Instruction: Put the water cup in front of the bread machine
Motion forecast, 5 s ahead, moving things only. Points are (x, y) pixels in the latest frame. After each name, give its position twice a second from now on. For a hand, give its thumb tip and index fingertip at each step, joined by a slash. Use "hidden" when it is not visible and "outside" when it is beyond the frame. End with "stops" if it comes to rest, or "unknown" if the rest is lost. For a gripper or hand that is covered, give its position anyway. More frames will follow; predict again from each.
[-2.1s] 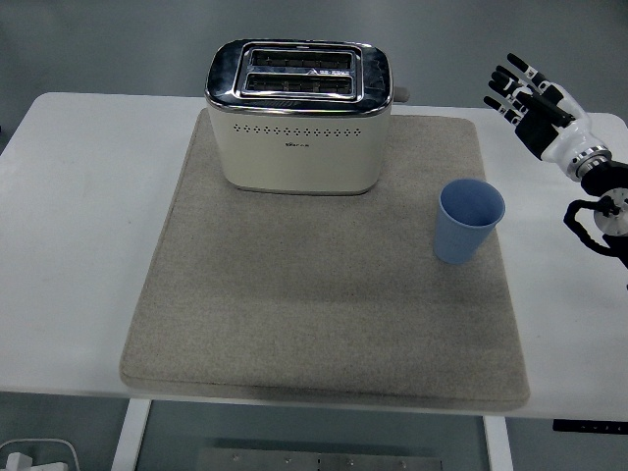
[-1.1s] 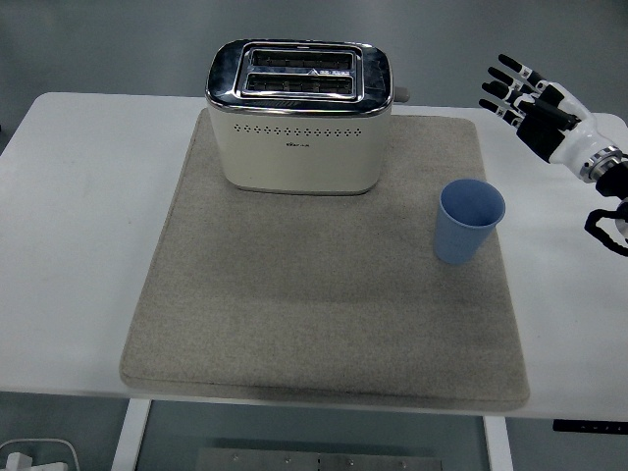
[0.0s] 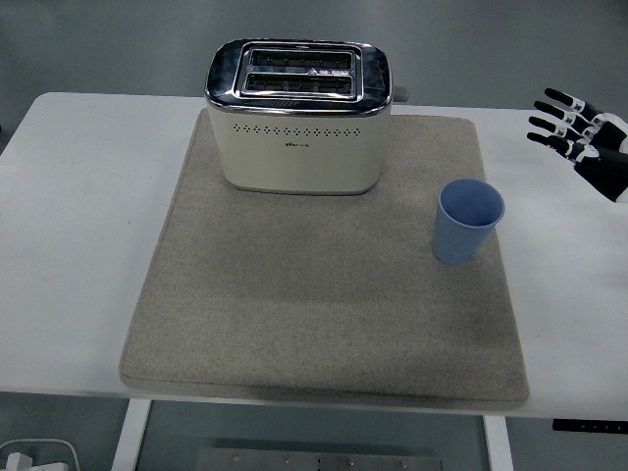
blue plastic cup: (467, 220) (467, 220) (467, 220) (467, 220) (467, 220) (463, 219) (462, 219) (458, 217) (444, 208) (393, 194) (333, 206)
black and white robot hand: (548, 140)/(546, 91) (533, 188)/(524, 129) (508, 226)/(496, 161) (481, 230)/(474, 166) (469, 232)/(463, 168) (455, 236)/(449, 171) (449, 234)/(444, 169) (446, 233)/(440, 172) (434, 223)/(425, 163) (384, 209)/(371, 147) (322, 219)/(312, 159)

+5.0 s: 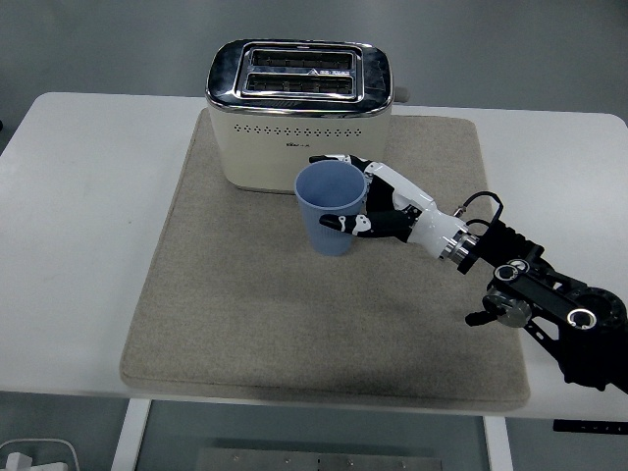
blue plastic cup: (331, 206) (292, 207) (284, 210) (291, 206) (289, 212) (290, 215) (292, 217) (293, 218) (300, 217) stops
black and white robot hand: (320, 220)/(309, 160) (278, 220)/(273, 160) (267, 225)/(266, 165) (272, 220)/(276, 162) (271, 226)/(274, 168) (270, 229)/(277, 163) (271, 231)/(279, 160) (273, 233)/(279, 163) (283, 233)/(287, 164) (285, 234)/(289, 166) (290, 234)/(294, 167)

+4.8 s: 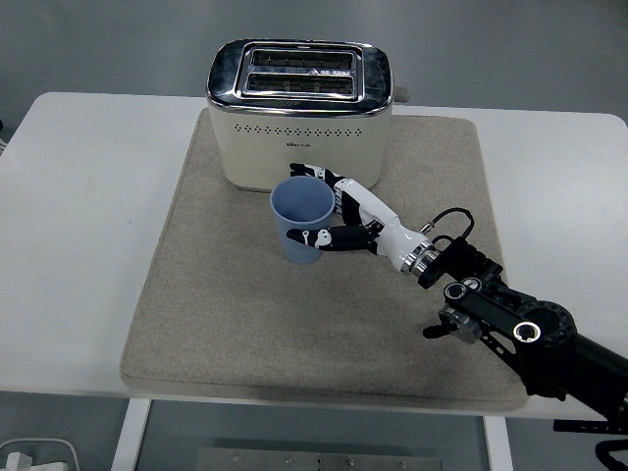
black and white robot hand: (286, 234)/(290, 166) (296, 235)/(298, 168) (304, 236)/(304, 169) (315, 236)/(314, 171) (327, 238)/(324, 172) (364, 238)/(361, 174) (410, 210)/(414, 152) (463, 140)/(478, 94) (491, 110)/(489, 69) (486, 91)/(484, 51) (488, 80)/(484, 46)

